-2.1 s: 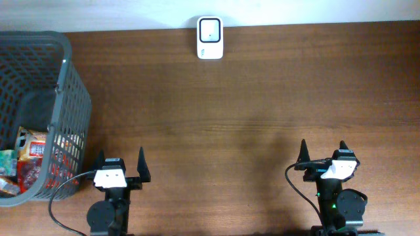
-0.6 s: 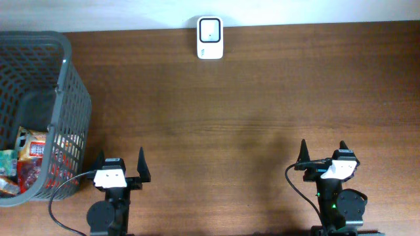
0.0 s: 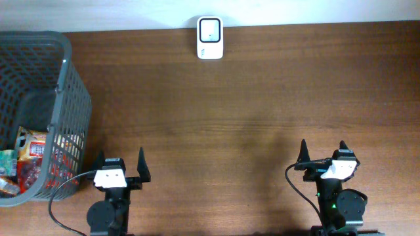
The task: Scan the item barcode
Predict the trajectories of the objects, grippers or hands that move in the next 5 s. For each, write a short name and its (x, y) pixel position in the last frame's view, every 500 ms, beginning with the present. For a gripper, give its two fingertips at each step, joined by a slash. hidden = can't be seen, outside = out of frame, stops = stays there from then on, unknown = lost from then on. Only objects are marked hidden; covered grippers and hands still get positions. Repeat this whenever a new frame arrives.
red Hacks candy bag: (43, 170) (43, 170) (43, 170) (43, 170) hidden (43, 170) (43, 170) (43, 170) (43, 170) (43, 170) (38, 161)
robot's left gripper: (104, 150)/(140, 148) (121, 142)/(156, 150) (137, 144)/(172, 167) (120, 133)/(161, 153) (104, 89)/(146, 98) outside outside (12, 153)/(27, 125) (29, 167)/(44, 142) (39, 172)/(52, 153) (43, 170)/(43, 170)

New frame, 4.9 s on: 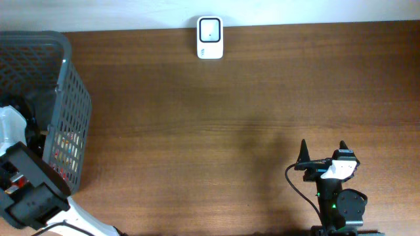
red Hacks candy bag: (41, 168) (29, 133) (46, 51) (136, 89) (225, 128) (230, 132) stops
pale yellow snack bag: (47, 148) (47, 148) (47, 148) (47, 148) (47, 148) (47, 148) (47, 148) (47, 148) (47, 149) (46, 149) (54, 129)
small teal tissue pack: hidden hidden hidden hidden (8, 165) (8, 165) (8, 165) hidden hidden hidden (28, 172)
robot's left gripper: (42, 169)/(42, 169) (16, 126)/(16, 126) (45, 49)/(45, 49) (187, 73)/(187, 73) (227, 115)/(227, 116) (215, 102)/(238, 106) (39, 36)/(77, 9) outside/(22, 73) (46, 137)/(60, 118) (48, 148)/(53, 141) (25, 112)/(25, 112)

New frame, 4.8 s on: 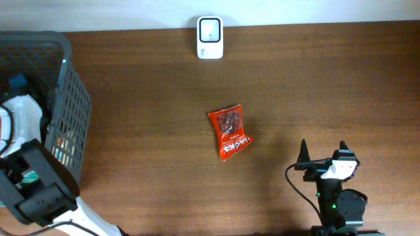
pale yellow snack bag: (46, 149) (66, 98) (125, 64) (177, 112) (190, 119) stops
small teal tissue pack: (28, 172) hidden hidden (31, 164) (31, 164) (31, 164) (31, 164) (31, 164) (31, 164) hidden hidden
robot's left gripper: (47, 144)/(47, 144) outside (130, 63)/(130, 63) (190, 112)/(190, 112) (194, 113)/(206, 114) (166, 50)/(198, 50) outside/(2, 23) outside/(21, 102) (14, 173)/(30, 147) (32, 177)/(44, 153) (36, 165)/(38, 162)

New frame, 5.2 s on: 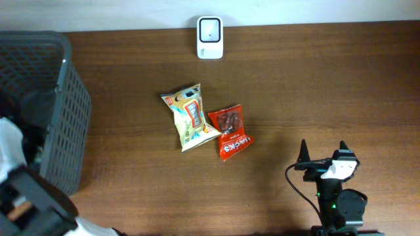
small teal tissue pack: hidden (72, 56) (175, 59) (214, 74) (214, 88) (211, 100) stops
robot's left gripper: (31, 153)/(33, 149) (77, 62)/(79, 59) (201, 88)/(204, 88) (219, 98)/(222, 98) (206, 80)/(230, 86) (28, 64)/(74, 41) outside outside/(9, 139) (7, 181)/(20, 153) (15, 178)/(23, 161) (30, 170)/(31, 167)

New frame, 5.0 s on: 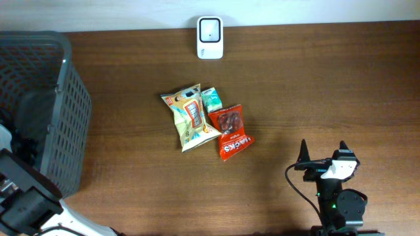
small orange tissue pack: (17, 180) (28, 132) (58, 66) (178, 90) (173, 87) hidden hidden (228, 110) stops
robot's left gripper: (30, 170)/(31, 167) (35, 121)/(36, 119) (82, 60)/(84, 59) (181, 96)/(182, 96) (177, 89)/(178, 89) (214, 98)/(215, 98) (225, 106)/(232, 108) (204, 83)/(237, 89) (139, 95)/(182, 98) (111, 139)/(157, 139) (115, 145)/(160, 143)

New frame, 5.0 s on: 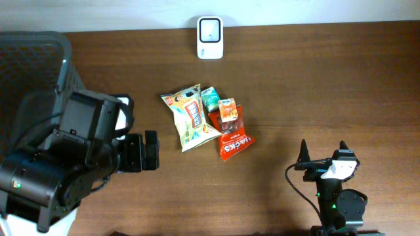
robot's left gripper: (115, 145)/(160, 143) (117, 138)/(162, 137) (117, 138)/(162, 137) (117, 142)/(161, 141) (144, 124)/(182, 140) (147, 143)/(180, 165) (140, 142)/(174, 159) (126, 144)/(161, 154) (118, 146)/(154, 152) (106, 150)/(142, 148) (99, 152)/(135, 147)

